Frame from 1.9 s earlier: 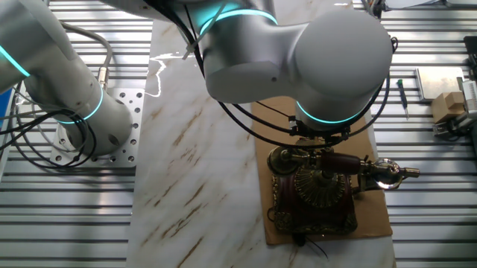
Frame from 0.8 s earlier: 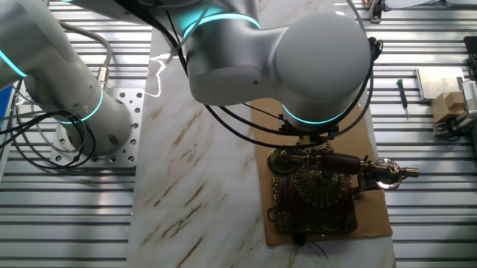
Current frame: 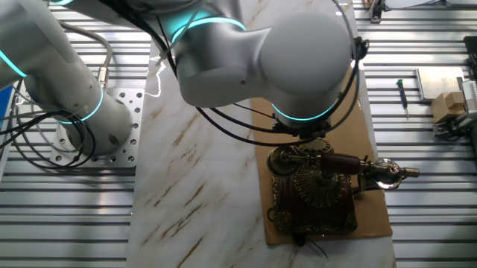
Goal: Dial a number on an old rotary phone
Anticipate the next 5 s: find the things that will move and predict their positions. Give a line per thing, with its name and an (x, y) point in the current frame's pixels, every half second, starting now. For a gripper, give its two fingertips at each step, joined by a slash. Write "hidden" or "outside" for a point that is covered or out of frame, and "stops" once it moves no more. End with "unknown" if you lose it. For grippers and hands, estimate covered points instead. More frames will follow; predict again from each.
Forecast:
gripper: (299, 132)/(302, 132) (298, 131)/(301, 131) (297, 131)/(300, 131) (297, 130)/(300, 130) (298, 129)/(301, 129) (299, 129)/(301, 129) (298, 130)/(301, 130) (298, 127)/(301, 127) (298, 122)/(301, 122) (304, 119)/(307, 119) (312, 114)/(315, 114)

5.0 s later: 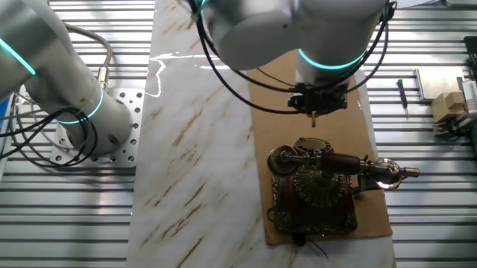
wooden stick: (314, 117) (315, 110) (316, 106) (318, 106) (319, 109) (321, 115) (321, 116) (320, 111) (321, 107) (329, 100) (336, 95)
gripper: (312, 114)/(315, 114) (313, 110)/(315, 111) (316, 103)/(319, 103) (316, 102)/(318, 102) (319, 108)/(321, 109) (320, 113)/(322, 113) (321, 115)/(323, 115) (319, 109)/(322, 109) (321, 107)/(323, 107) (329, 100)/(331, 100) (335, 96)/(338, 97)

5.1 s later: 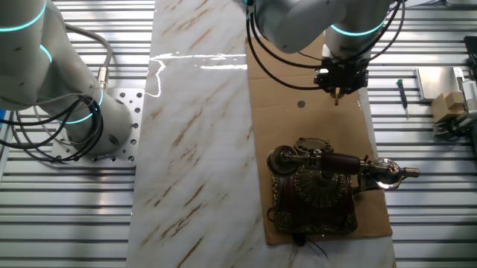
wooden stick: (337, 95) (341, 92) (343, 92) (344, 94) (342, 99) (344, 101) (359, 105) (389, 112) (407, 114) stops
green and black screwdriver: (403, 98) (403, 98) (403, 98) (403, 98) (403, 98) (403, 98) (403, 98) (404, 98) (408, 98) (411, 98) (413, 98)

